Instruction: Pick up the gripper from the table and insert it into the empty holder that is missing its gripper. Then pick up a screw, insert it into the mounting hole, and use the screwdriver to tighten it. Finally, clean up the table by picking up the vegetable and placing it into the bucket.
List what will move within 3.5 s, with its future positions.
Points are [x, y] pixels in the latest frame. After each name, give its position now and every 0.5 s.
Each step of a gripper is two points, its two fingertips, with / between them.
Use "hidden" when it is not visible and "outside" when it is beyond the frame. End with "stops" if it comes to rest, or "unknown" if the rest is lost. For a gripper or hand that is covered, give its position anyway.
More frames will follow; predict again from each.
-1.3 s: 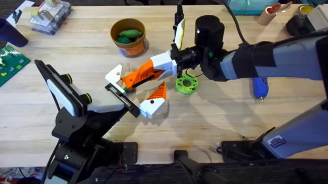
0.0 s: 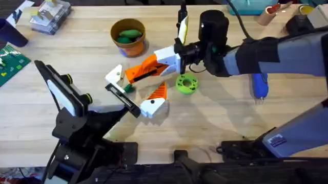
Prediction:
left gripper: [121, 65]/[166, 81] [123, 65]/[167, 83] [125, 64]/[168, 85] [129, 66]/[170, 89] stops
right gripper: [135, 77]/[140, 78] [134, 76]/[139, 78] [133, 75]/[137, 77] [131, 77]/[136, 78] [128, 80]/[133, 81] [128, 80]/[133, 81] [127, 78]/[134, 81] [127, 75]/[135, 82]

